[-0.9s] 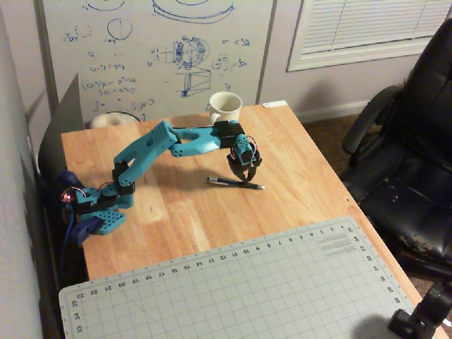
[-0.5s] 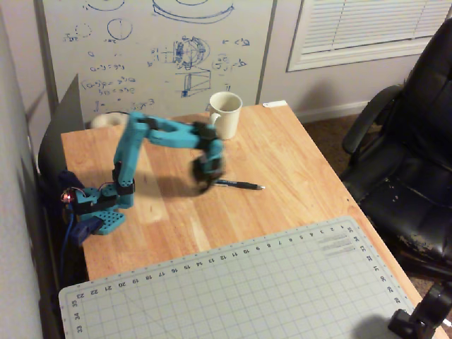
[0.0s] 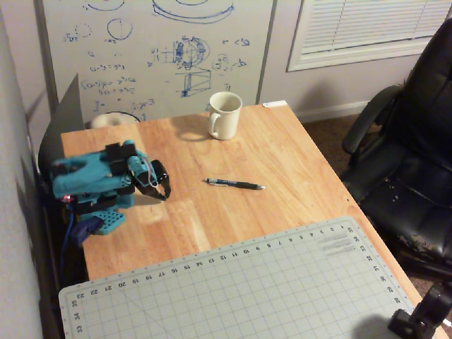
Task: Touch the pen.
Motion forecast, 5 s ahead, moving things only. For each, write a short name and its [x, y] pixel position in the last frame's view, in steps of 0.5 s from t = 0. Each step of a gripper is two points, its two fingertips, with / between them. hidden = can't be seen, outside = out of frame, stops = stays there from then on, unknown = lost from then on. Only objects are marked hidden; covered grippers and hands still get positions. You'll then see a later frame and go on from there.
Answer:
gripper: [164, 200]/[168, 198] [166, 199]/[170, 197] [167, 193]/[170, 191] [167, 187]/[170, 184] [196, 162]/[199, 160] [224, 169]/[227, 168] [228, 178]/[231, 177] [230, 183]/[232, 181] stops

